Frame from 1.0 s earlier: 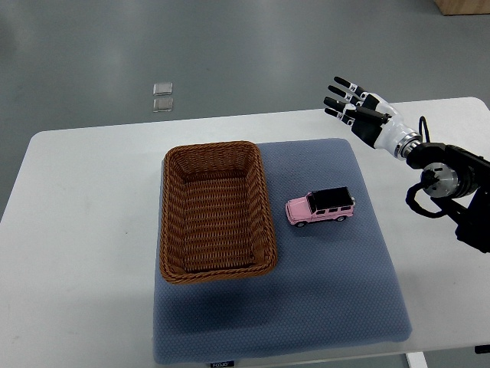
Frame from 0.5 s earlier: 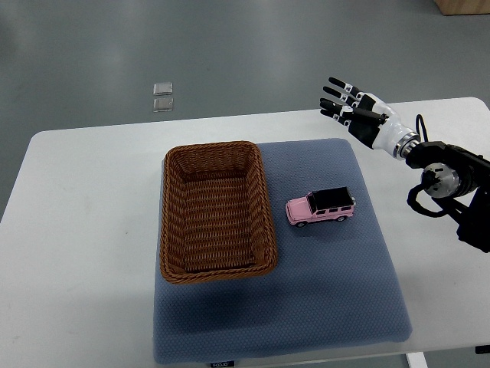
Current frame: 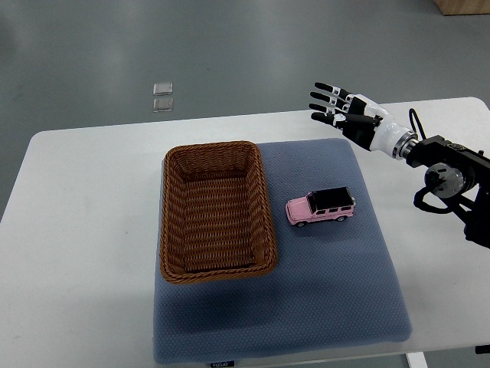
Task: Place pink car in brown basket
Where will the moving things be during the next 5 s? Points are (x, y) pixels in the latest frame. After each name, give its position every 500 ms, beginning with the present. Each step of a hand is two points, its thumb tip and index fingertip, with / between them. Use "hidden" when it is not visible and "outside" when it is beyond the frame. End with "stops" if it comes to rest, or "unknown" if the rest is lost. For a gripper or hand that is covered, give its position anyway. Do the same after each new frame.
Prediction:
pink toy car: (321, 206) (321, 206) (321, 206) (321, 206) (321, 206) (321, 206) (320, 207) (318, 193) (315, 169) (280, 149) (219, 182)
black and white robot hand: (325, 117)/(315, 84) (311, 158)/(296, 115) (323, 190)/(295, 145) (328, 210)/(295, 165) (330, 219)/(296, 177) (328, 222)/(298, 184) (326, 222)/(300, 192) (323, 206)/(300, 180) (319, 182)/(297, 154) (284, 162)/(262, 132) (231, 189)/(203, 158)

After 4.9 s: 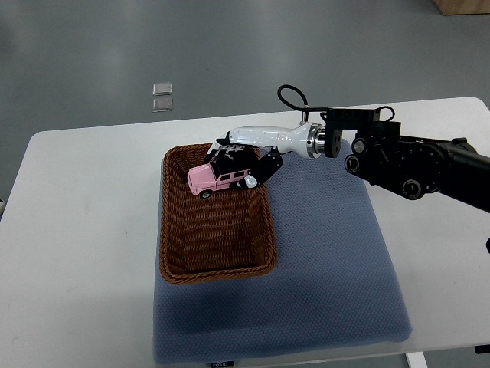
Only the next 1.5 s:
pink toy car: (222, 175) (209, 209) stops
black and white robot hand: (231, 186)/(207, 157) (228, 203)/(186, 160) (264, 153)/(253, 114) (318, 125)/(312, 94)

